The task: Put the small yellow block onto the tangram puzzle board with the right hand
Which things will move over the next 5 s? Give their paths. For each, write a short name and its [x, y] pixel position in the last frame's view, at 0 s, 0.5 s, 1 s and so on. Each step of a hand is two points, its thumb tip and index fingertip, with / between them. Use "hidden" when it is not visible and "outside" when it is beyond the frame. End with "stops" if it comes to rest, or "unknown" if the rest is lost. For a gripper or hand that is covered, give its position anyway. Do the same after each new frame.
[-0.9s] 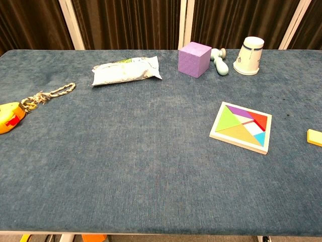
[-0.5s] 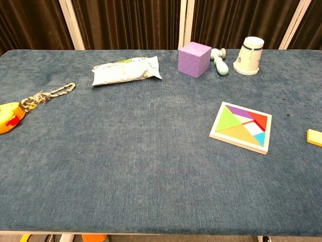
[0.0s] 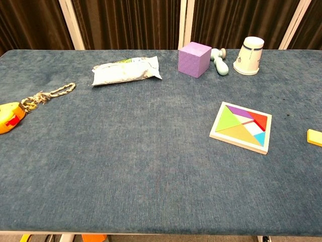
small yellow block: [316, 138] [316, 138] [316, 138] [316, 137] [316, 137] [313, 135] [311, 134] [309, 124] [277, 114] [260, 121] [255, 124]
right robot hand: outside [321, 141]/[304, 103] [321, 143]/[298, 111] [321, 144]/[299, 114] [321, 144]/[300, 115] [321, 143]/[304, 120] [319, 143]/[305, 126] [315, 133]/[302, 116] [284, 122]/[269, 107] [267, 128]/[252, 114] [261, 130]/[246, 117]

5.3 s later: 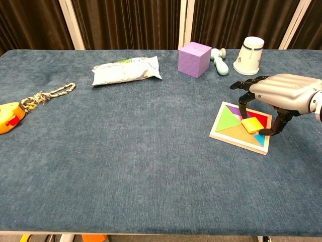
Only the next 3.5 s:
right robot hand: [260, 132]/[245, 118] [261, 127]/[242, 110] [253, 124]/[228, 95] [247, 122]/[218, 87] [247, 120]/[218, 84] [246, 127]/[219, 94] [253, 127]/[225, 92] [291, 109]/[265, 57]

